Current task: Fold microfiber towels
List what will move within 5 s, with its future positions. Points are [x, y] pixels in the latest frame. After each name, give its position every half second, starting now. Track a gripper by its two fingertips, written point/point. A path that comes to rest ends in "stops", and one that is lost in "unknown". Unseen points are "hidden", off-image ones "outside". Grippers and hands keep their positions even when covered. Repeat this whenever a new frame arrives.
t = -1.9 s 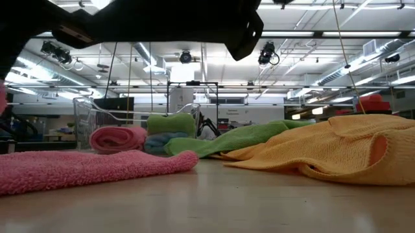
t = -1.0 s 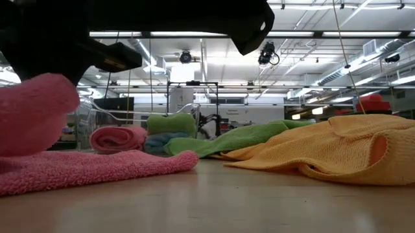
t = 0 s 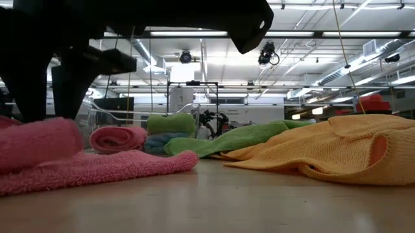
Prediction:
robot's left gripper: [63, 130]/[37, 131] [50, 107]/[27, 104] [37, 107]/outside [11, 126]/outside [14, 134]/outside [43, 145]/[29, 151] [56, 141]/[21, 157] [91, 131]/[67, 145] [104, 131]/[93, 139] [117, 138]/[110, 141] [130, 151]/[123, 152]
robot's right gripper: outside/[94, 9] outside/[94, 10] outside/[94, 12] outside/[95, 14] outside/[95, 13] outside/[94, 12] [89, 21]/[123, 54] [150, 127]/[155, 113] [211, 166]/[202, 147] [218, 131]/[212, 124] [239, 131]/[233, 128]

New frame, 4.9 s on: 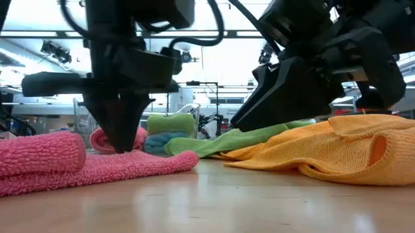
pink microfiber towel: [73, 165] [73, 165] [73, 165] [74, 165] [77, 165] [86, 161] [101, 155] [112, 148] [112, 141] [103, 144] [91, 151]
robot's left gripper: [128, 152]/[122, 154] [158, 140]/[149, 140] [169, 139]/[152, 139] [165, 146]/[149, 144] [142, 175]/[126, 173] [119, 168]/[118, 168] [149, 142]/[149, 142] [152, 122]/[151, 122] [126, 111]/[125, 111] [98, 117]/[96, 117] [70, 140]/[67, 140]
robot's right gripper: [237, 127]/[231, 124] [241, 132]/[236, 130] [244, 134]/[238, 131] [244, 134]/[238, 132] [249, 136]/[242, 133] [248, 136]/[241, 133] stops

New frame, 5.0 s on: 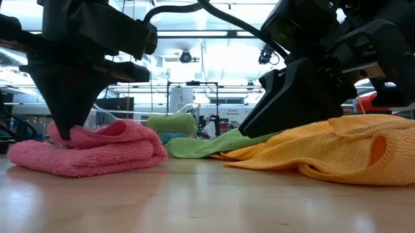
pink microfiber towel: [91, 151] [84, 153] [84, 153] [84, 153] [84, 153] [95, 151] [104, 142] [86, 109] [116, 81] [146, 65] [154, 65]
robot's left gripper: [70, 140]/[67, 140] [53, 154]/[29, 156] [69, 132]/[36, 137] [72, 124]/[21, 138] [69, 149]/[16, 179] [77, 155]/[55, 171] [83, 143]/[81, 144] [81, 83]/[80, 83] [118, 54]/[117, 53] [137, 46]/[136, 45] [148, 48]/[147, 48]
robot's right gripper: [246, 133]/[240, 132] [245, 131]/[239, 130] [244, 130]/[239, 130] [241, 126]/[237, 126] [241, 125]/[237, 126] [231, 106]/[228, 110] [237, 103]/[233, 105] [227, 101]/[223, 102] [247, 102]/[241, 105] [261, 125]/[254, 125] [223, 118]/[221, 113]

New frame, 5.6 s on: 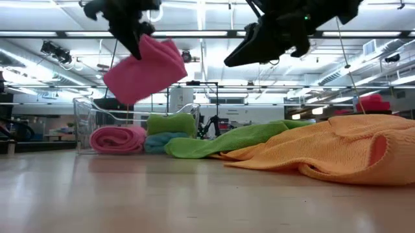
pink microfiber towel: [145, 71] [143, 79] [141, 83] [139, 84] [134, 85] [136, 85] [145, 86] [155, 86] [151, 90] [127, 99] [118, 107]
robot's left gripper: [141, 61]/[141, 60] [139, 67]/[138, 67] [138, 72]/[137, 72] [137, 73]/[136, 73] [132, 74]/[131, 74] [133, 74]/[132, 74] [136, 73]/[135, 73] [147, 78]/[147, 78] [144, 85]/[144, 85] [125, 80]/[124, 81] [119, 98]/[118, 99]
robot's right gripper: [228, 64]/[225, 63] [229, 79]/[227, 77] [237, 95]/[236, 93] [237, 92]/[235, 92] [237, 93]/[235, 93] [237, 94]/[236, 94] [237, 93]/[236, 93] [238, 94]/[236, 94] [237, 92]/[235, 93] stops

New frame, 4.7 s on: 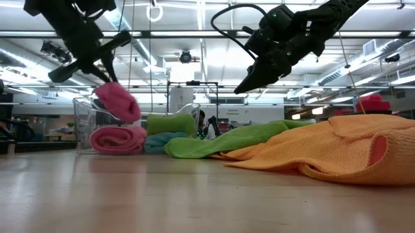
pink microfiber towel: [118, 102] [117, 110] [117, 117] [116, 121] stops
robot's left gripper: [120, 90]/[119, 90] [130, 97]/[130, 98] [112, 116]/[109, 117] [109, 111]/[97, 114] [122, 92]/[118, 92] [136, 105]/[136, 104] [188, 46]/[188, 46] [182, 53]/[182, 53] [162, 39]/[162, 39] [146, 30]/[146, 30] [142, 39]/[142, 38]
robot's right gripper: [236, 91]/[234, 92] [235, 90]/[234, 91] [235, 90]/[234, 91] [234, 89]/[233, 90] [234, 88]/[232, 89] [227, 75]/[225, 77] [220, 43]/[220, 47] [224, 42]/[223, 46] [229, 61]/[228, 63] stops

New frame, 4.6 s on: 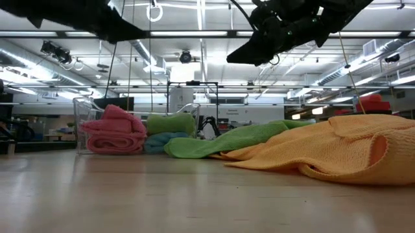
orange microfiber towel: [344, 151] [344, 151] [344, 151] [344, 151] [344, 151] [344, 151] [344, 151] [346, 151] [340, 135] [310, 119] [281, 114]
blue microfiber towel: hidden hidden hidden hidden hidden hidden hidden hidden [376, 153] [371, 151] [360, 147]
robot's left gripper: [147, 36]/[147, 36] [139, 37]/[139, 36] [123, 28]/[122, 28] [117, 35]/[116, 34] [114, 46]/[114, 45] [113, 45]/[113, 45] [114, 49]/[114, 48] [113, 42]/[113, 42] [113, 42]/[113, 41] [110, 37]/[110, 36] [109, 34]/[108, 33]
robot's right gripper: [227, 58]/[227, 60] [233, 65]/[232, 67] [247, 50]/[246, 54] [259, 71]/[256, 75] [290, 102]/[285, 107] [329, 110]/[320, 118] [368, 124]/[354, 128] [370, 134]/[369, 134] [320, 84]/[319, 84] [261, 38]/[261, 38] [245, 44]/[244, 45]

